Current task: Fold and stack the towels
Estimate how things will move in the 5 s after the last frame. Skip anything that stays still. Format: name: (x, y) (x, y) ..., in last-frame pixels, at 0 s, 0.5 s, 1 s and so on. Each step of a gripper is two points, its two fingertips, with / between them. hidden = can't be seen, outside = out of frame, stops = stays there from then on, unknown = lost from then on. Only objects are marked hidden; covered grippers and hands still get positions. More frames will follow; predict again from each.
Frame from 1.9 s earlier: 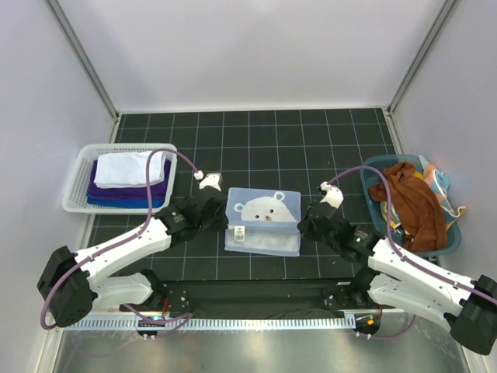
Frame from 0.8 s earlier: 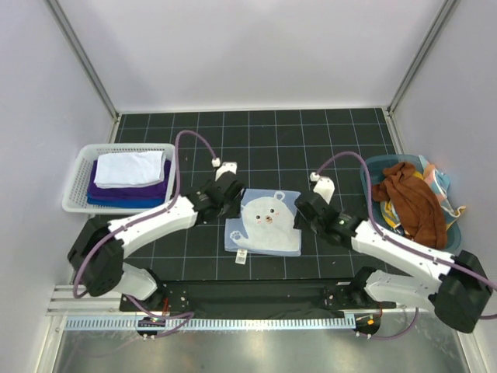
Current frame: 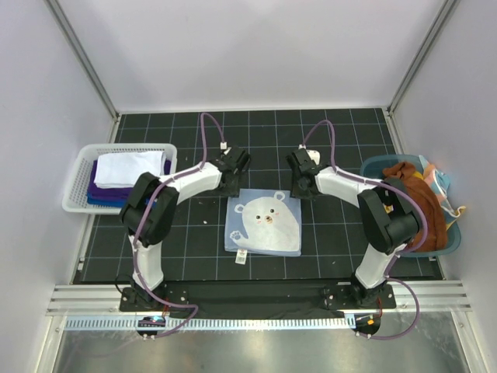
light blue bear towel: (263, 221) (263, 219) (263, 218) (264, 216) (264, 215) (264, 214) (263, 212) (264, 211) (262, 210) (259, 209) (257, 211)
robot's left gripper: (221, 194)/(232, 195) (221, 192)/(232, 192) (221, 190)/(232, 190) (223, 190)/(234, 190) (228, 186)/(235, 186) (231, 183)/(235, 183) (234, 182)/(234, 182) (234, 181)/(235, 181) (235, 169)/(235, 169) (231, 174)/(232, 174) (224, 188)/(224, 188)
robot's right gripper: (297, 196)/(306, 197) (293, 191)/(301, 192) (292, 188)/(299, 189) (292, 188)/(300, 189) (292, 185)/(297, 186) (289, 182)/(297, 183) (289, 182)/(298, 183) (295, 181)/(296, 181) (296, 179)/(296, 179) (298, 181)/(298, 181) (290, 203)/(291, 203)

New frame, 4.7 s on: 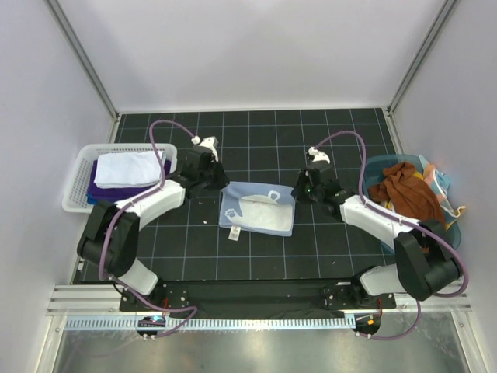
light blue bear towel: (258, 208) (256, 213) (255, 215) (255, 215) (255, 215) (255, 215) (256, 216) (258, 217) stops
robot's left gripper: (227, 181)/(228, 181) (222, 196)/(222, 196) (221, 203)/(222, 203) (217, 205)/(224, 204) (216, 196)/(224, 195) (222, 204)/(229, 203) (219, 209)/(226, 208) (218, 208)/(227, 207) (218, 187)/(227, 186) (223, 226)/(226, 226) (225, 229)/(228, 229)
robot's right gripper: (294, 193)/(294, 193) (290, 205)/(291, 205) (291, 212)/(291, 212) (290, 213)/(298, 214) (287, 213)/(295, 214) (287, 221)/(294, 221) (292, 229)/(293, 229) (293, 233)/(300, 233) (287, 214)/(297, 214) (282, 221)/(291, 222) (283, 222)/(293, 222)

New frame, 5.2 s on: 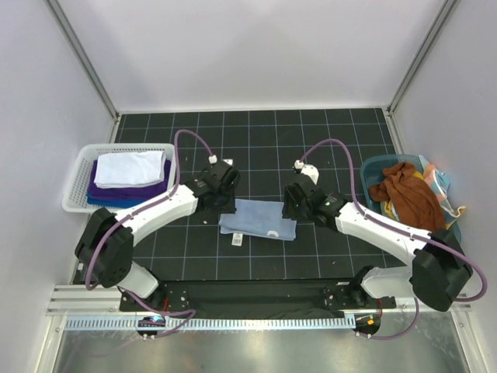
light blue bear towel: (258, 220) (258, 220) (259, 221) (259, 221) (259, 220) (260, 219) (261, 217) (252, 213) (224, 189) (199, 177) (175, 170)
robot's left gripper: (229, 211)/(234, 211) (228, 217)/(233, 217) (224, 208)/(237, 209) (211, 207)/(230, 205) (214, 220)/(231, 216) (219, 219)/(234, 216) (231, 218)/(243, 215) (225, 214)/(225, 214) (204, 173)/(204, 173) (163, 162)/(163, 162) (139, 161)/(139, 161)
robot's right gripper: (284, 212)/(294, 212) (290, 236)/(298, 236) (291, 229)/(301, 230) (277, 215)/(285, 215) (278, 226)/(285, 225) (280, 222)/(287, 222) (282, 220)/(289, 220) (283, 220)/(293, 220) (283, 210)/(293, 210) (279, 208)/(290, 207) (276, 207)/(285, 206)

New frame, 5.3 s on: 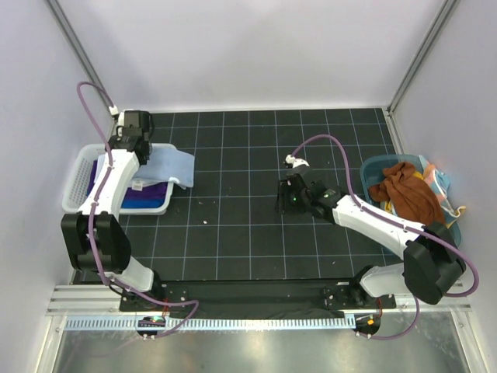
light blue bear towel: (161, 166) (144, 163) (136, 164) stops
brown towel: (413, 205) (413, 205) (413, 205) (413, 205) (413, 205) (413, 205) (413, 205) (407, 197) (385, 181) (285, 166) (250, 223)
robot's left gripper: (128, 162)/(128, 162) (108, 152)/(108, 152) (101, 162)/(118, 154) (162, 166)/(183, 158) (233, 200)/(255, 206) (219, 206)/(240, 214) (219, 208)/(240, 217) (219, 207)/(240, 217) (216, 194)/(237, 202) (187, 166)/(211, 166) (211, 188)/(232, 187)
robot's right gripper: (276, 208)/(285, 207) (276, 211)/(284, 210) (277, 211)/(286, 210) (294, 195)/(305, 195) (378, 170)/(396, 182) (403, 176)/(415, 189) (402, 191)/(407, 196) (409, 184)/(409, 184) (387, 133)/(387, 133) (279, 150)/(279, 150) (291, 233)/(305, 234)

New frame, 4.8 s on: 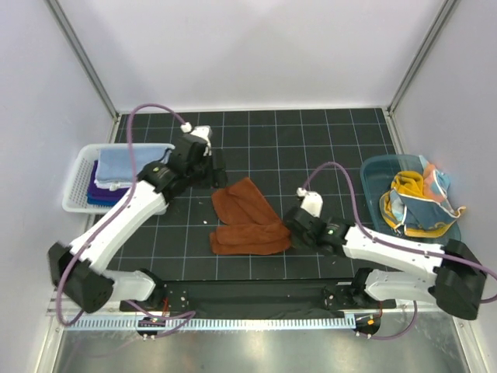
brown towel: (249, 222) (252, 224) (252, 224) (252, 224) (252, 224) (254, 209) (246, 177) (251, 171) (256, 181) (259, 180) (260, 182)
robot's left gripper: (204, 179)/(226, 179) (210, 188)/(226, 186) (201, 199)/(214, 195) (207, 199)/(219, 194) (217, 195)/(218, 195) (221, 179)/(221, 179) (204, 140)/(204, 140) (189, 134)/(189, 134) (180, 129)/(180, 129) (183, 130)/(183, 130) (177, 137)/(177, 137)
robot's right gripper: (291, 237)/(295, 237) (262, 195)/(273, 194) (228, 192)/(237, 189) (229, 194)/(232, 193) (243, 181)/(243, 181) (270, 163)/(270, 163) (295, 132)/(295, 132) (323, 118)/(323, 118) (337, 119)/(337, 119) (341, 124)/(341, 124) (347, 131)/(347, 131)

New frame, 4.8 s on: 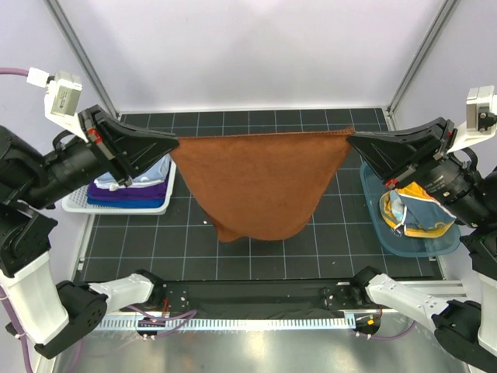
brown towel: (261, 179) (259, 189) (255, 181) (253, 173) (253, 179) (253, 190) (252, 195) (252, 198) stops
robot's left gripper: (179, 136)/(179, 136) (186, 121)/(186, 121) (214, 86)/(214, 86) (215, 107)/(215, 107) (214, 127)/(214, 127) (209, 149)/(209, 149) (209, 156)/(209, 156) (210, 166)/(210, 166) (209, 168)/(209, 168) (210, 176)/(210, 176) (214, 194)/(214, 194)
robot's right gripper: (347, 130)/(347, 130) (341, 119)/(341, 119) (294, 88)/(294, 88) (290, 106)/(290, 106) (293, 122)/(293, 122) (292, 146)/(292, 146) (296, 158)/(296, 158) (299, 167)/(299, 167) (301, 173)/(301, 173) (301, 181)/(301, 181) (301, 202)/(301, 202)

